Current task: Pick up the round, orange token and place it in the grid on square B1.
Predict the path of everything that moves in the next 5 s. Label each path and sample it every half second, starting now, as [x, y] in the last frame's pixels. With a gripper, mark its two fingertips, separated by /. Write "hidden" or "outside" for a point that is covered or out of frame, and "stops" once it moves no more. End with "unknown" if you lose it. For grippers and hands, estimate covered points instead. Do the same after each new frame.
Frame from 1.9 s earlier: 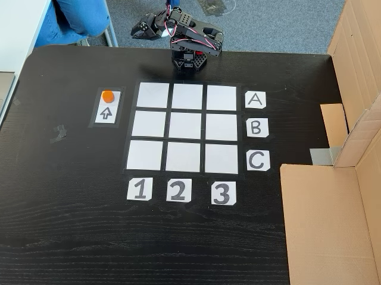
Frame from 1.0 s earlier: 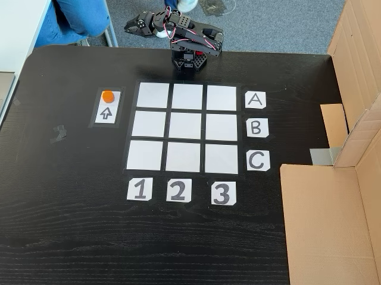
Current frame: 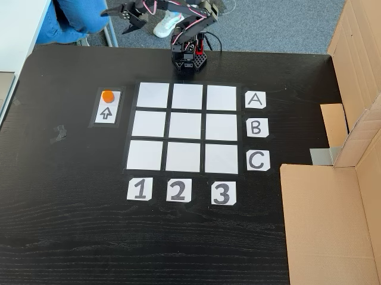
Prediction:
round orange token: [108, 96] [108, 96] [108, 96] [108, 96] [108, 96] [108, 96] [107, 96] [105, 97] [101, 83] [109, 83] [124, 96]
gripper: [121, 34]/[123, 21] [106, 33]/[107, 13] [105, 46]/[96, 24] [112, 66]/[98, 47] [113, 79]/[96, 61] [114, 89]/[95, 72] [116, 95]/[96, 79] [112, 99]/[108, 96] [103, 87]/[99, 83] [116, 78]/[109, 75] [141, 93]/[134, 92]

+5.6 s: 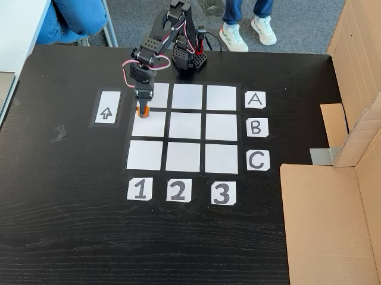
gripper: [147, 110]/[140, 110] [155, 114]/[148, 115] [152, 112]/[145, 112] [153, 113]/[146, 113] [151, 112]/[132, 111] [130, 96]/[96, 84] [84, 24]/outside [110, 9]/[110, 9] [125, 32]/[125, 32] stops

